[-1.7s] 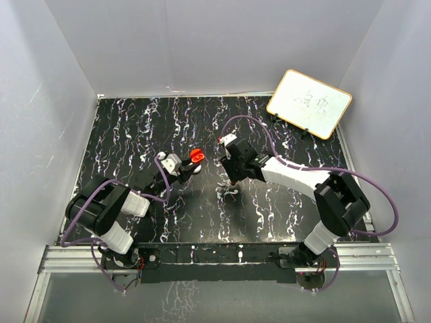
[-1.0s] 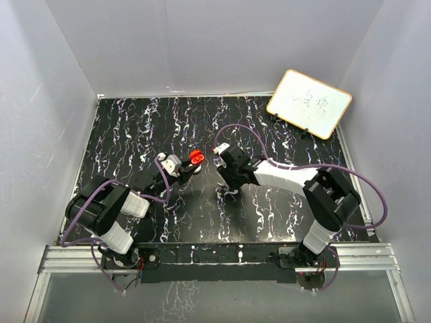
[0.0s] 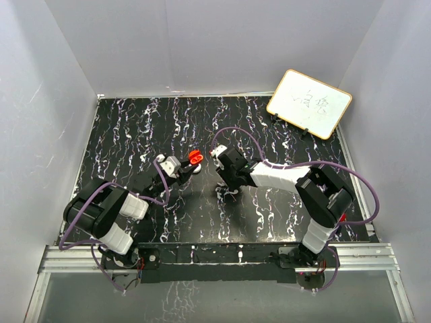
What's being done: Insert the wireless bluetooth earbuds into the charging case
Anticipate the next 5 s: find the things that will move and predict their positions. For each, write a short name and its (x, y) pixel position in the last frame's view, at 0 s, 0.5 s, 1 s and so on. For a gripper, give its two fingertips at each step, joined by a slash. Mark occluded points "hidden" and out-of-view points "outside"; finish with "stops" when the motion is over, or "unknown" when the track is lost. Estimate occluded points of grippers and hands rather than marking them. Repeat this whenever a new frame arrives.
red charging case: (195, 157) (195, 157) (194, 158) (193, 158) (194, 159) (195, 158) (195, 157) (188, 157) (181, 155) (182, 156) (185, 157)
red earbud: (195, 160) (194, 161) (194, 161) (193, 162) (193, 163) (197, 171) (201, 178) stops
robot's left gripper: (196, 160)/(199, 164) (195, 160)/(198, 164) (194, 161)/(197, 164) (193, 161)/(196, 165) (193, 162)/(196, 166) (196, 160)/(199, 164) (195, 161)/(198, 165) (186, 160)/(189, 163) (180, 158)/(184, 161) (184, 159)/(188, 163) (187, 160)/(190, 164)
robot's right gripper: (230, 184)/(236, 180) (231, 183)/(235, 181) (231, 183)/(234, 180) (227, 176)/(231, 174) (225, 160)/(228, 159) (221, 157)/(223, 156) (222, 160)/(226, 159) (211, 181)/(218, 176) (208, 177)/(216, 171) (220, 162)/(229, 158) (226, 160)/(234, 157)

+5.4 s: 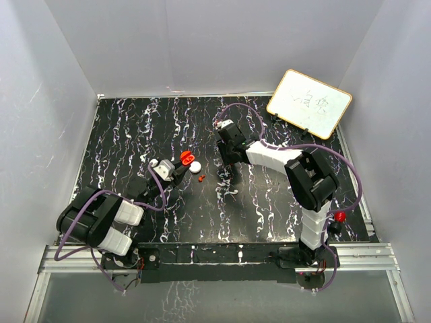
red charging case: (187, 157) (187, 157) (187, 157) (187, 157) (189, 153) (192, 143) (195, 138) (196, 134) (198, 131) stops
red earbud: hidden hidden hidden hidden hidden hidden (222, 131) (221, 128) (215, 127) (207, 130) (203, 133)
robot's left gripper: (187, 161)/(190, 164) (187, 161)/(190, 164) (187, 161)/(190, 164) (187, 161)/(190, 164) (187, 159)/(191, 162) (192, 146)/(195, 150) (195, 140)/(198, 144) (196, 138)/(200, 141) (197, 134)/(201, 138) (199, 133)/(203, 137) (201, 134)/(205, 138)
robot's right gripper: (226, 161)/(234, 158) (227, 162)/(233, 160) (229, 162)/(234, 160) (229, 163)/(233, 162) (229, 152)/(233, 151) (224, 132)/(227, 133) (224, 126)/(225, 129) (221, 125)/(221, 128) (216, 124)/(216, 127) (207, 128)/(207, 132) (204, 130)/(203, 133)

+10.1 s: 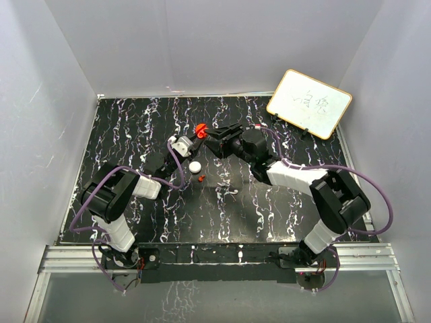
robot's right gripper: (206, 130)/(206, 141) (213, 125)/(214, 136) (210, 124)/(211, 135) (207, 124)/(208, 135) (203, 125)/(204, 135) (203, 124)/(204, 134) (205, 123)/(206, 133) (204, 121)/(206, 131) (202, 122)/(204, 132) (200, 123)/(203, 133) (204, 122)/(210, 129)

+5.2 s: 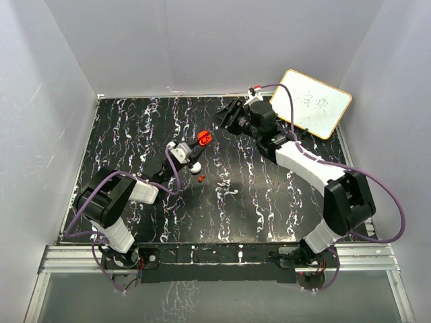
robot's right gripper: (209, 118)/(217, 122) (208, 128)/(217, 127) (201, 138)/(210, 134) (201, 137)/(210, 134) (200, 138)/(208, 135) (199, 137)/(206, 134) (199, 136)/(206, 133) (201, 135)/(205, 133) stops

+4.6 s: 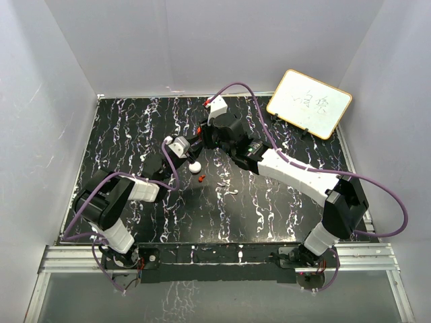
robot's right gripper: (200, 134)/(206, 131) (202, 132)/(206, 131) (204, 129)/(208, 128) (205, 124)/(209, 122) (211, 120)/(215, 119) (209, 122)/(213, 122) (209, 123)/(213, 123) (208, 124)/(212, 124) (207, 124)/(211, 124) (206, 125)/(210, 125) (203, 127)/(210, 127)

